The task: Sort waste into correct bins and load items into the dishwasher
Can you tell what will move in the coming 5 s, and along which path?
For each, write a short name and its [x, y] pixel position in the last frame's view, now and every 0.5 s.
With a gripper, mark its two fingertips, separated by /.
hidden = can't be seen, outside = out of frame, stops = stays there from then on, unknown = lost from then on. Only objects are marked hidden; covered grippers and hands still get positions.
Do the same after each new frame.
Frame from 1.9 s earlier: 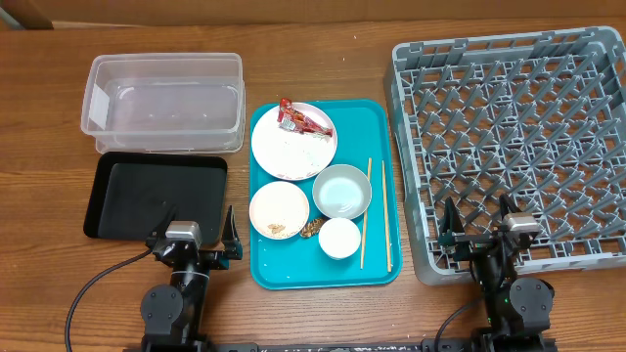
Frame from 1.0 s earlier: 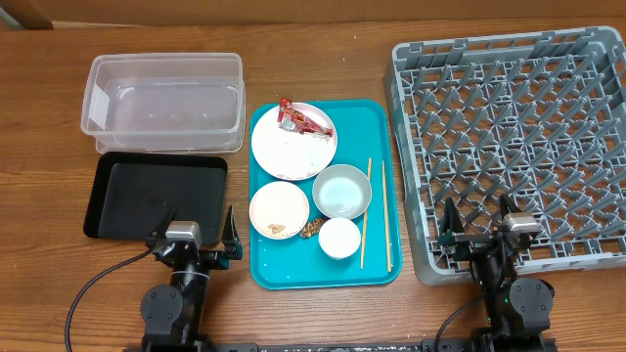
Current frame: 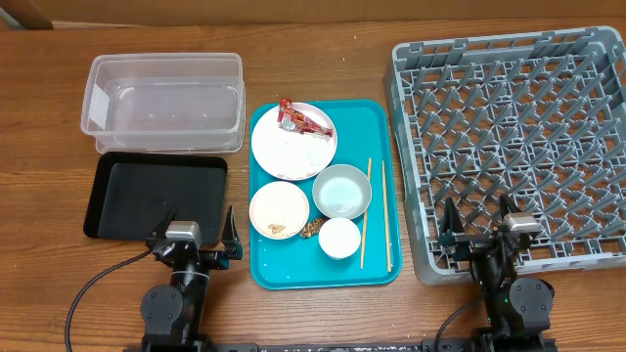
red foil wrapper: [301, 119] [301, 119] [301, 119] [301, 119] [301, 119] [301, 119] [303, 121] [295, 110] [284, 98] [276, 96] [268, 94]
crumpled white napkin: [301, 151] [301, 151] [301, 151] [301, 151] [301, 151] [301, 151] [301, 151] [289, 131] [265, 111] [238, 111] [211, 111]
robot's left gripper: [179, 206]/[230, 208] [178, 205]/[229, 205] [178, 180]/[230, 178] [183, 176]/[236, 172] [217, 131]/[266, 132] [284, 135]/[321, 142] [297, 156]/[303, 157] [290, 154]/[290, 154] [226, 100]/[226, 100] [194, 92]/[194, 92] [193, 83]/[227, 79]
robot's right gripper: [449, 200]/[500, 196] [450, 199]/[499, 198] [455, 187]/[505, 191] [445, 187]/[496, 196] stops

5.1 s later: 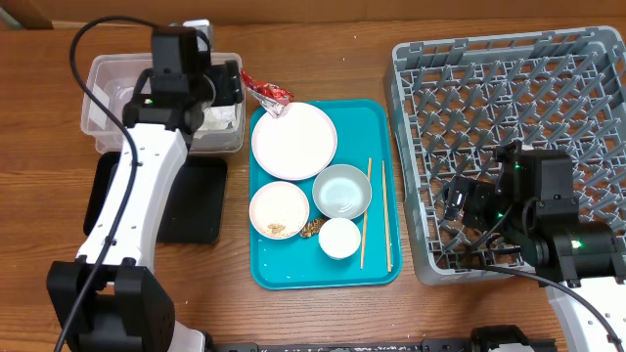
robot's left gripper: [202, 76]/[238, 73] [230, 81]/[262, 80] [235, 84]/[264, 83] [235, 82]/[258, 81] [237, 79]/[255, 78] [231, 73]/[254, 72] [234, 77]/[256, 76] [244, 77]/[246, 77] [240, 81]/[254, 81] [279, 94]/[297, 95] [276, 99]/[292, 95]

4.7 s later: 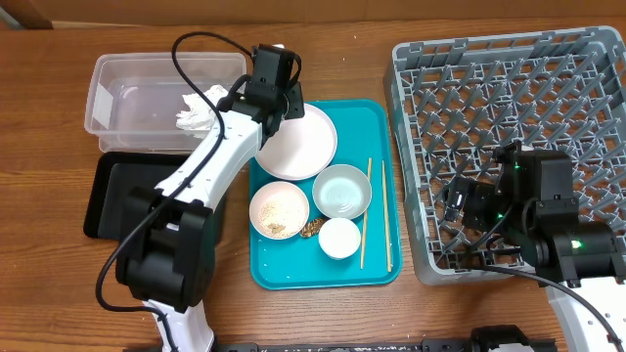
robot's left gripper: [275, 98]/[291, 95] [276, 103]/[292, 96] [276, 98]/[292, 91] [272, 100]/[289, 91] [274, 98]/[282, 93] [277, 97]/[277, 97] [279, 84]/[279, 84] [202, 94]/[202, 94] [184, 112]/[209, 103] [218, 130]/[259, 125] [296, 183]/[325, 193]

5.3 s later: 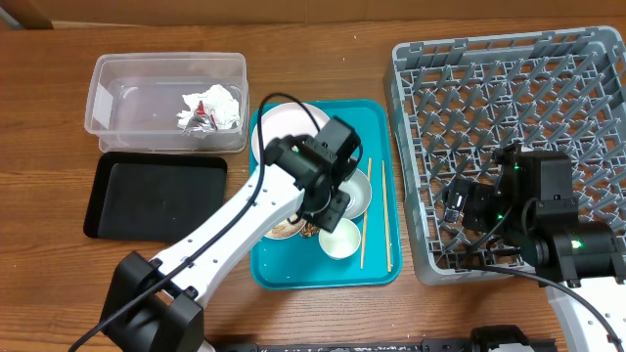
white cup: [339, 239] [339, 239] [343, 239] [349, 207] [353, 163] [358, 119] [370, 127] [372, 131] [408, 128] [478, 122] [538, 157]
robot's left gripper: [311, 210]/[332, 220] [317, 228]/[328, 233] [326, 230]/[326, 230] [329, 170]/[329, 170] [326, 110]/[326, 110] [332, 116]/[332, 116] [351, 128]/[351, 128] [351, 128]/[351, 128] [333, 135]/[344, 129] [260, 149]/[289, 146] [241, 145]/[274, 144]
robot's right gripper: [444, 195]/[495, 204] [444, 196]/[495, 206] [444, 198]/[495, 208] [458, 193]/[510, 210] [405, 152]/[444, 152] [378, 154]/[397, 134] [377, 156]/[387, 132] [379, 153]/[386, 135] [380, 156]/[391, 148] [458, 137]/[482, 145] [585, 176]/[609, 202]

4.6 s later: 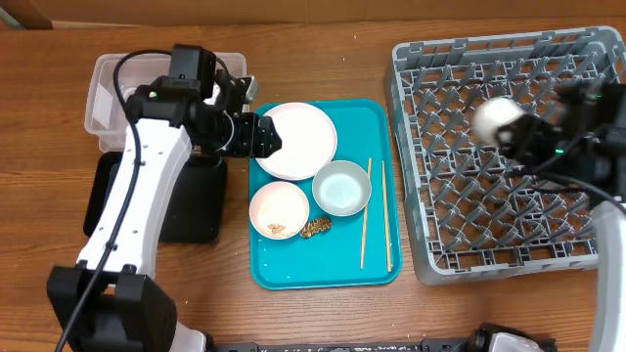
white cup: [497, 120] [553, 171] [585, 204] [587, 206] stops
pale pink bowl: [279, 210] [279, 210] [279, 210] [279, 210] [279, 210] [275, 207] [268, 201] [261, 195] [213, 187] [186, 182] [183, 176]
white rice: [280, 215] [280, 215] [280, 215] [280, 215] [280, 215] [275, 212] [268, 206] [261, 201] [212, 194] [182, 191] [177, 201]
robot's left gripper: [248, 145]/[280, 144] [240, 145]/[274, 144] [239, 145]/[274, 144] [255, 159]/[290, 163] [282, 200]/[313, 211] [290, 233]/[298, 236] [294, 229]/[294, 229] [289, 200]/[289, 200] [235, 181]/[235, 181] [193, 172]/[193, 172] [181, 171]/[181, 171]
robot's right gripper: [498, 135]/[525, 149] [596, 183]/[618, 210] [577, 178]/[610, 221] [542, 159]/[573, 196] [484, 159]/[526, 183] [484, 159]/[527, 183] [485, 159]/[527, 183] stops

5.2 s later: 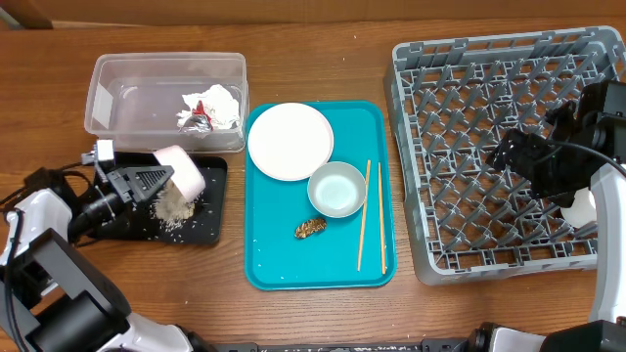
pale pink bowl: [179, 173] [176, 160] [173, 160] [189, 169] [265, 198] [267, 206] [281, 209] stops
robot's left gripper: [171, 168]/[171, 168] [163, 158]/[163, 158] [159, 158]/[159, 158] [174, 163]/[174, 163] [266, 196]/[266, 196] [282, 205]/[282, 205] [303, 212]/[317, 216] [273, 172]/[293, 174] [191, 157]/[232, 146] [182, 159]/[232, 145] [182, 158]/[232, 143]
robot's right gripper: [487, 162]/[532, 186] [487, 162]/[532, 186] [487, 163]/[532, 187] [487, 163]/[532, 188] [487, 163]/[532, 188] [487, 163]/[532, 188] [486, 163]/[532, 188] [468, 152]/[508, 174] [380, 165]/[421, 163] [351, 194]/[386, 194] [360, 197]/[372, 198]

